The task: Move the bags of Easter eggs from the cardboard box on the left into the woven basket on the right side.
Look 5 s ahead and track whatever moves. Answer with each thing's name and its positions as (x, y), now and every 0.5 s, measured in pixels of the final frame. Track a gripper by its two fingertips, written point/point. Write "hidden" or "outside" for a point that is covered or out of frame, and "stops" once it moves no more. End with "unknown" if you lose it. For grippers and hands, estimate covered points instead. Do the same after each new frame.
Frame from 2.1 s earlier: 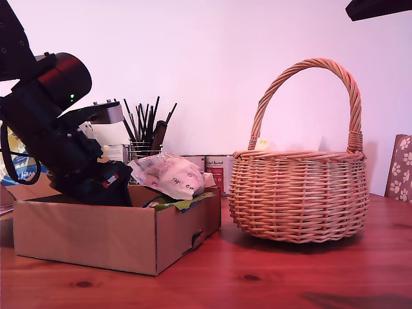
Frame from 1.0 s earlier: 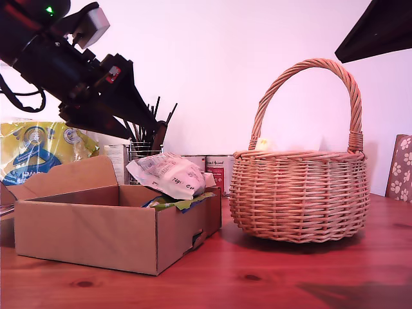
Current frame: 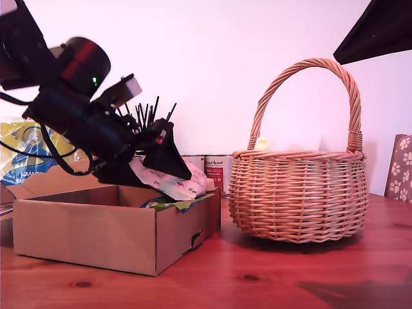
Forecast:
pink and white bag of Easter eggs: (171, 178) (169, 176) (160, 104) (220, 78) (276, 85) (294, 115) (289, 148) stops
green patterned bag of Easter eggs: (170, 211) (169, 212) (165, 210) (165, 210) (165, 210) (165, 210) (165, 210) (165, 210) (164, 211) stops
robot's left gripper: (155, 188)/(187, 179) (171, 184)/(180, 182) (164, 112)/(171, 109) (232, 74)/(240, 69) (279, 95)/(289, 92) (297, 137)/(310, 135) (268, 105)/(291, 99) (214, 82)/(215, 81) (148, 131)/(148, 131) (136, 142)/(143, 154) (143, 173)/(146, 198)
robot's right gripper: (331, 60)/(332, 61) (331, 60)/(332, 61) (333, 62)/(333, 62) (380, 30)/(380, 30) outside outside stops

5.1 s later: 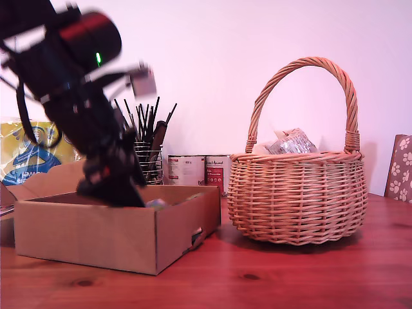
green patterned bag of Easter eggs: (162, 213) (154, 221) (154, 221) (154, 221) (154, 221) hidden hidden hidden (158, 172) (226, 93) (266, 124)
robot's left gripper: (143, 185)/(145, 211) (142, 187)/(141, 214) (132, 176)/(147, 187) (116, 163)/(154, 155) (115, 196)/(157, 188) (115, 221)/(160, 215) (118, 233)/(153, 230) (139, 225)/(149, 223) (145, 180)/(153, 178) (240, 79)/(247, 74) (293, 106)/(301, 102)

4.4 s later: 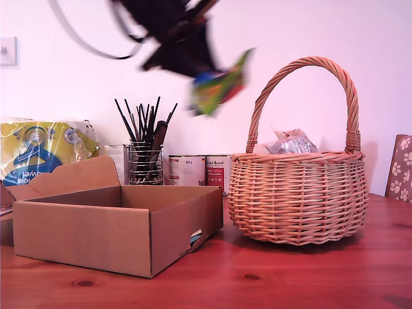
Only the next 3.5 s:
green patterned bag of Easter eggs: (218, 86) (258, 117) (298, 149) (301, 147) (293, 145) stops
robot's left gripper: (219, 84)/(225, 79) (290, 87)/(297, 83) (294, 160)/(302, 157) (291, 150)/(317, 138) (271, 72)/(273, 71) (189, 39)/(190, 39) outside outside
robot's right gripper: outside outside outside outside outside (407, 6)/(408, 6) outside (411, 37)/outside

